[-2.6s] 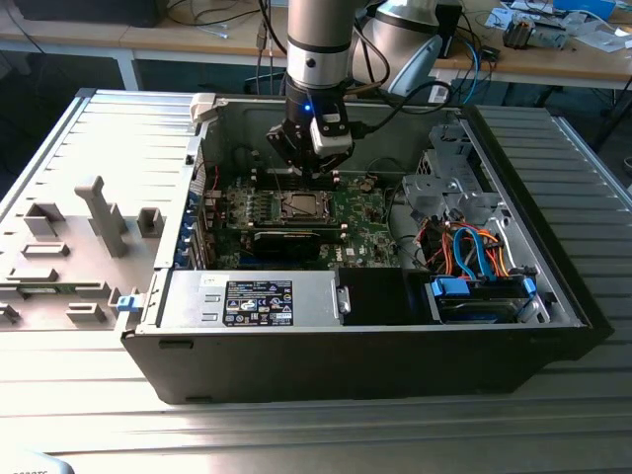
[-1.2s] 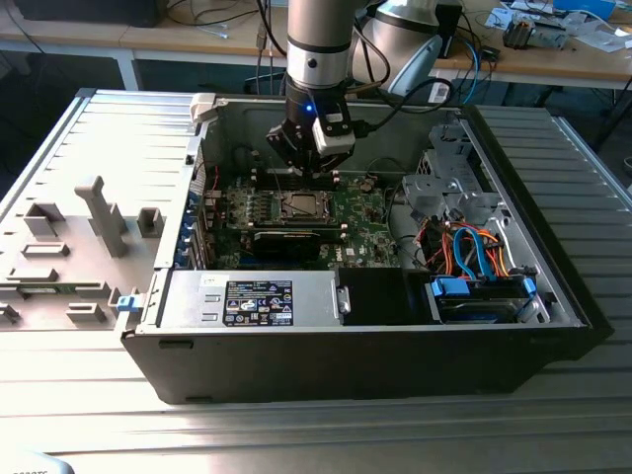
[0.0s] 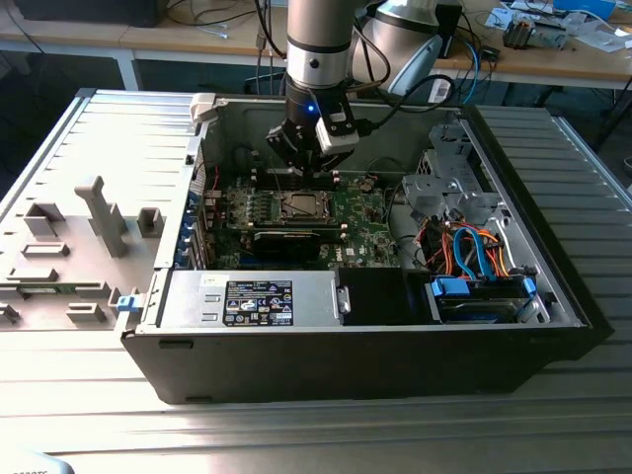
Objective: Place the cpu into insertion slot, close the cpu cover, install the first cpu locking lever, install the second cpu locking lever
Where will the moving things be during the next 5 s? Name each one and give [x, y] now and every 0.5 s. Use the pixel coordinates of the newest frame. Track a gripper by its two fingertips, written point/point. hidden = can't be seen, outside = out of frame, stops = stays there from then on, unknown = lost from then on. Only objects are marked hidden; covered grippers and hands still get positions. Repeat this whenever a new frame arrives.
gripper: [308, 187]/[307, 187] [308, 186]/[307, 186] [308, 186]/[307, 186] [308, 186]/[308, 186] [308, 186]/[308, 186] [308, 186]/[307, 186] [308, 184]/[307, 184] [307, 183]/[307, 183] [305, 182]/[304, 182] [296, 181]/[295, 181] [284, 178]/[284, 178]

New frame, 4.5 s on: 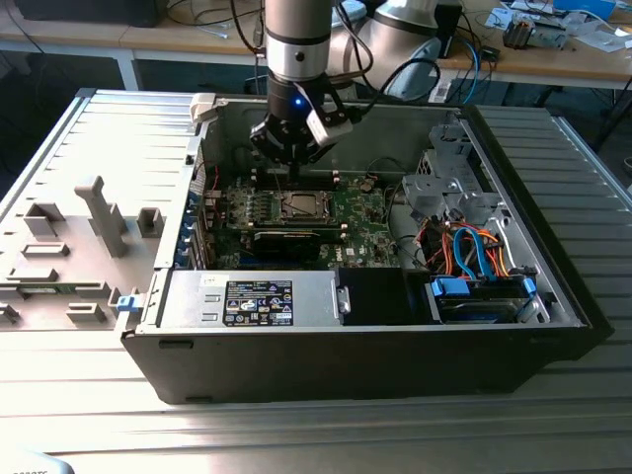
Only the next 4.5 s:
gripper: [296, 181]/[295, 181] [284, 178]/[284, 178] [277, 176]/[276, 176] [269, 174]/[269, 174] [263, 174]/[263, 174] [263, 167]/[263, 167] [268, 167]/[268, 167] [275, 167]/[274, 167] stops

